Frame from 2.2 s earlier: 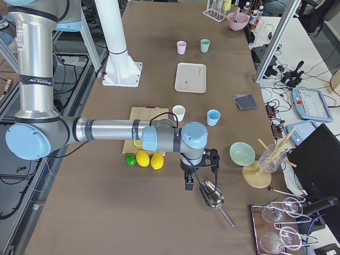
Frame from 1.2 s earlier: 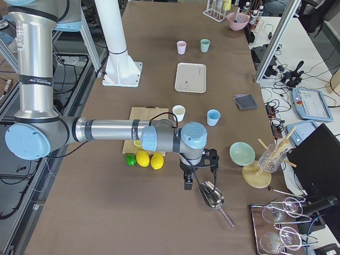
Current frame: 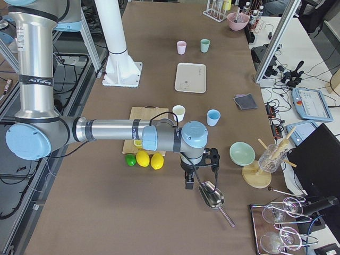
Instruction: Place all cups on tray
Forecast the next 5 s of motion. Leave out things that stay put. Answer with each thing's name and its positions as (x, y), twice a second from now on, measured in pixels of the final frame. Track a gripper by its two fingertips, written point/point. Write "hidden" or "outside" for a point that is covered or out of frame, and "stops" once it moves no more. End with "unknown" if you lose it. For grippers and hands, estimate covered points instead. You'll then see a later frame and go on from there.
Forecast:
robot's left gripper: outside outside outside outside outside (199, 5)/(197, 8) (201, 16)/(200, 19) (194, 29)/(193, 32) (187, 37)/(186, 41) (185, 39)/(183, 42) (182, 41)/(181, 44)
robot's right gripper: (188, 166)/(188, 185) (188, 166)/(188, 185) (188, 165)/(189, 185) (189, 165)/(189, 184) (193, 156)/(196, 174) (195, 145)/(198, 162) (202, 132)/(204, 148) (203, 127)/(205, 142) (204, 125)/(206, 140) stops

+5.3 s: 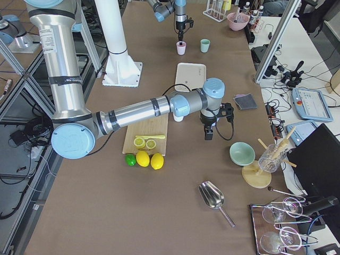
pink cup: (181, 48) (184, 49) (189, 52) (192, 56) (187, 62) (185, 65) stops
cream white cup: (178, 113) (178, 113) (178, 113) (178, 113) (178, 113) (178, 113) (178, 113) (178, 113) (178, 113) (180, 110) (183, 106)
robot's left gripper: (181, 43)/(181, 44) (183, 42)/(183, 42) (190, 44)/(190, 45) (193, 52)/(193, 52) (187, 58)/(187, 59) (185, 60)/(185, 60) (191, 50)/(191, 55) (194, 46)/(194, 52) (195, 46)/(195, 51) (196, 45)/(196, 51) (197, 43)/(197, 48)
robot's right gripper: (204, 124)/(207, 139) (203, 122)/(206, 137) (200, 111)/(202, 124) (193, 103)/(194, 115) (191, 101)/(193, 114) (190, 101)/(191, 113) (186, 103)/(187, 115) (181, 107)/(182, 118) (179, 110)/(180, 121) (180, 117)/(181, 121) (183, 114)/(183, 114)

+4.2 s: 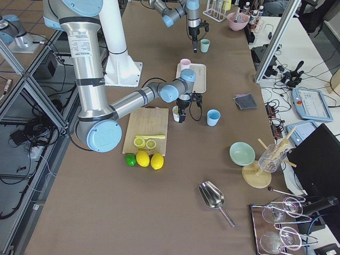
cream white cup: (178, 113) (181, 109) (184, 104) (189, 91) (191, 83) (188, 83) (185, 82) stops
robot's left gripper: (195, 46)/(195, 51) (196, 44)/(197, 50) (198, 40)/(198, 45) (206, 25)/(205, 31) (213, 23)/(210, 29) (215, 26)/(213, 32) (215, 27)/(213, 32) (213, 29)/(211, 35) (209, 33)/(207, 39) (205, 38)/(204, 41) (205, 40)/(205, 40)
robot's right gripper: (179, 113)/(181, 122) (181, 118)/(181, 118) (185, 110)/(185, 110) (192, 95)/(192, 95) (192, 86)/(192, 86) (188, 83)/(188, 84) (186, 86)/(186, 86) (186, 78)/(186, 85) (191, 73)/(191, 83) (198, 72)/(198, 83) (208, 77)/(207, 89)

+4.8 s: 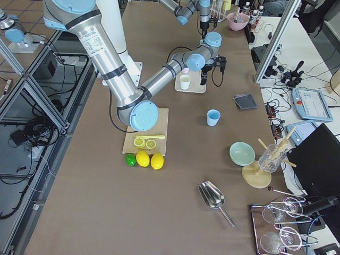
green cup: (204, 46) (206, 47) (208, 48) (210, 49) (209, 49) (206, 52) (201, 58) (197, 63) (197, 64) (197, 64) hidden
blue cup: (213, 117) (213, 117) (213, 117) (213, 117) (213, 117) (213, 117) (213, 117) (213, 116) (215, 109) (215, 101) (210, 90)
robot's left gripper: (204, 40)/(204, 41) (209, 39)/(208, 39) (210, 41)/(210, 41) (209, 44)/(209, 44) (209, 44)/(209, 44) (206, 47)/(206, 47) (200, 54)/(200, 54) (196, 59)/(196, 59) (199, 56)/(199, 59) (207, 44)/(207, 50) (214, 29)/(212, 34)
robot's right gripper: (203, 73)/(202, 85) (210, 90)/(210, 101) (210, 111)/(212, 123) (213, 115)/(215, 127) (213, 116)/(215, 127) (211, 117)/(212, 128) (210, 117)/(212, 127) (210, 118)/(212, 126) (213, 118)/(213, 118) (217, 104)/(218, 104) (212, 91)/(212, 91)

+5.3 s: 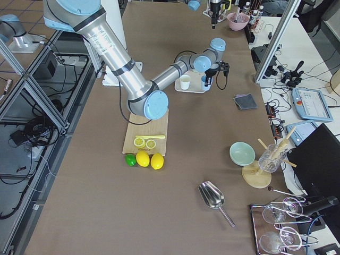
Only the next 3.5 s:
blue cup: (207, 83) (204, 82) (201, 81) (199, 81) hidden (199, 81) stops
robot's left gripper: (216, 22)/(213, 27) (216, 20)/(213, 24) (215, 19)/(213, 23) (219, 6)/(215, 11) outside outside outside outside
robot's right gripper: (206, 86)/(206, 86) (200, 81)/(200, 81) (201, 77)/(201, 82) (211, 72)/(211, 83) (211, 105)/(213, 118) (200, 142)/(202, 158) (192, 155)/(194, 173) (194, 155)/(195, 173)

